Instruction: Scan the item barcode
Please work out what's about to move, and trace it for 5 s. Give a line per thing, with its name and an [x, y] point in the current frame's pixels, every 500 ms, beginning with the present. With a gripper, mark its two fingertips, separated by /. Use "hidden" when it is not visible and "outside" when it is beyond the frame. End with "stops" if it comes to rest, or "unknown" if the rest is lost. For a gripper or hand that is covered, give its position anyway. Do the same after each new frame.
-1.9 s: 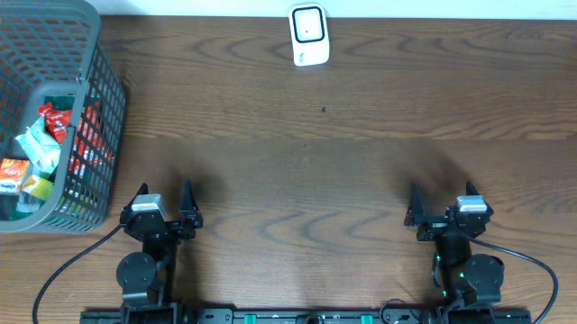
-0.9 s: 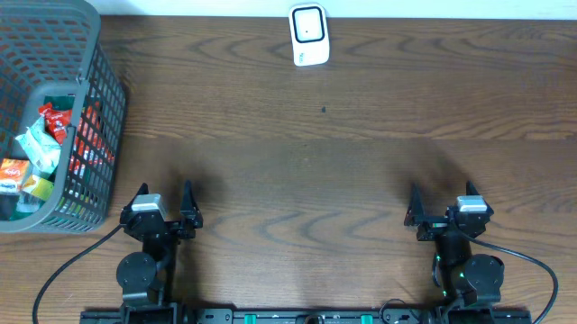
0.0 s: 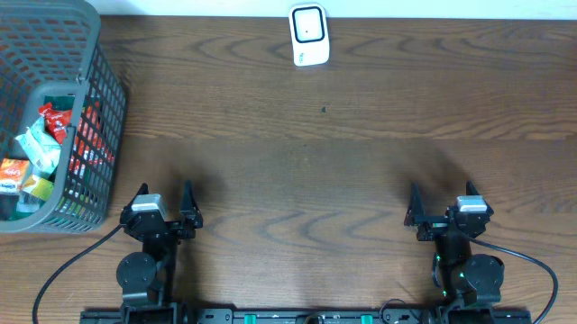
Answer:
robot's left gripper: [148, 186]/[187, 182] [148, 186]/[187, 182] [148, 186]/[187, 182] [148, 186]/[187, 182] [147, 185]/[187, 182] [160, 184]/[197, 184] [160, 148]/[199, 147] [150, 108]/[198, 107] [56, 89]/[111, 71] outside/[2, 110] outside/[19, 159]

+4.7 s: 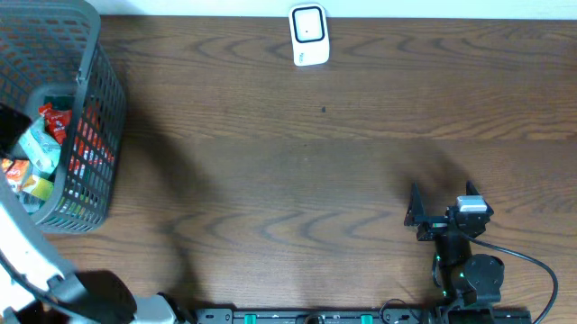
green and yellow carton: [52, 194] [52, 194] [54, 194] [56, 192] [58, 191] [59, 186] [22, 155] [85, 83] [240, 113] [351, 151] [362, 161]
robot's left gripper: outside/[8, 131] [8, 209]/[30, 166] [23, 215]/[44, 175] [46, 218]/[61, 184] [59, 213]/[68, 190] [65, 202]/[69, 191] [2, 158]/[5, 143] [58, 88]/[68, 75] [279, 104]/[293, 101] [353, 157]/[365, 159] [361, 167]/[381, 173]

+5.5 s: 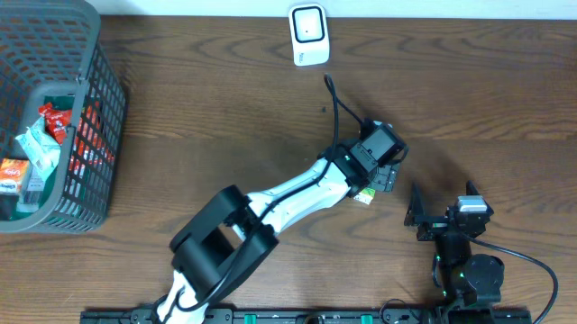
light teal packet: [40, 148] [40, 148] [40, 148] [40, 148] [40, 149] [41, 149] [41, 149] [41, 149] [41, 149] hidden [110, 63]
robot's left gripper: [356, 162]/[388, 171] [269, 89]/[308, 84] [38, 102]/[67, 66] [21, 149]/[41, 118] [39, 151]/[58, 129] [43, 159]/[59, 142] [39, 162]/[57, 143] [46, 159]/[54, 150] [34, 144]/[35, 142] outside [142, 100]/[144, 99]

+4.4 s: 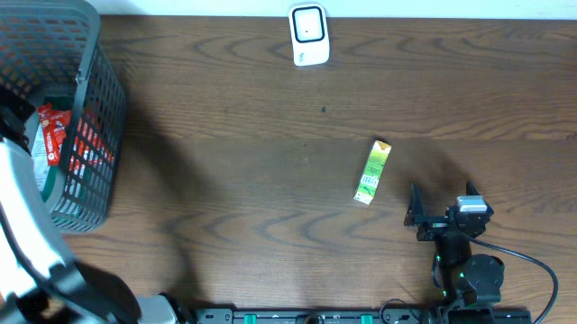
light teal packet: hidden [81, 50] [228, 113] [316, 159] [309, 164] [309, 164] [323, 165] [330, 163] [327, 160] [334, 162] [347, 166]
robot's left gripper: outside [104, 89]/[106, 88] [265, 146]/[266, 146] [297, 171]/[324, 175] [287, 133]/[289, 133] [278, 151]/[279, 151] [299, 174]/[301, 174] [310, 176]/[315, 177] [301, 155]/[306, 156] [306, 156]/[311, 157] [324, 170]/[329, 171]

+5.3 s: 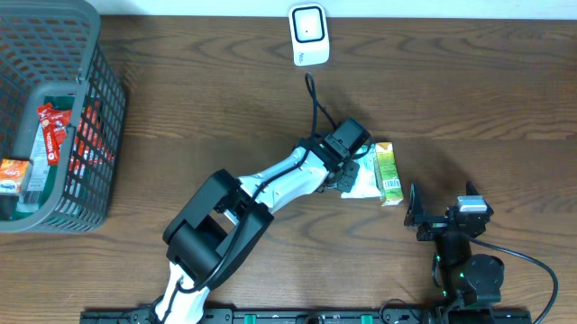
red snack bag: [78, 137] [78, 137] [78, 137] [78, 137] [78, 137] [78, 137] [71, 131] [59, 113] [72, 95] [214, 108] [285, 146]
robot's left gripper: [335, 174]/[342, 177] [323, 169]/[334, 173] [140, 57]/[180, 44] outside/[11, 82] [30, 145]/[63, 119] [57, 152]/[85, 130] [76, 145]/[86, 137] [55, 124]/[56, 122] [22, 95]/[23, 93] [226, 119]/[229, 118] [294, 156]/[298, 155]

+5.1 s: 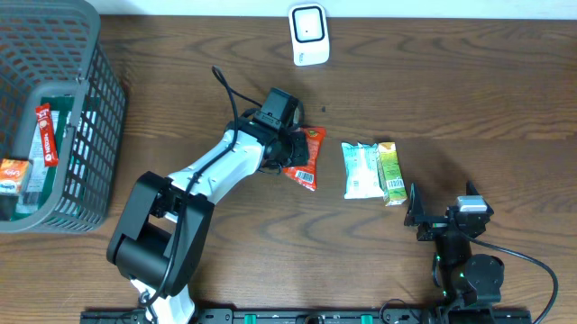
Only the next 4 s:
robot's left gripper: [291, 158]/[307, 156] [285, 151]/[311, 148] [291, 156]/[304, 155] [303, 145]/[316, 143] [290, 119]/[305, 117] [244, 114]/[258, 108] [188, 79]/[206, 70] [76, 78]/[115, 52] [40, 92]/[81, 65]

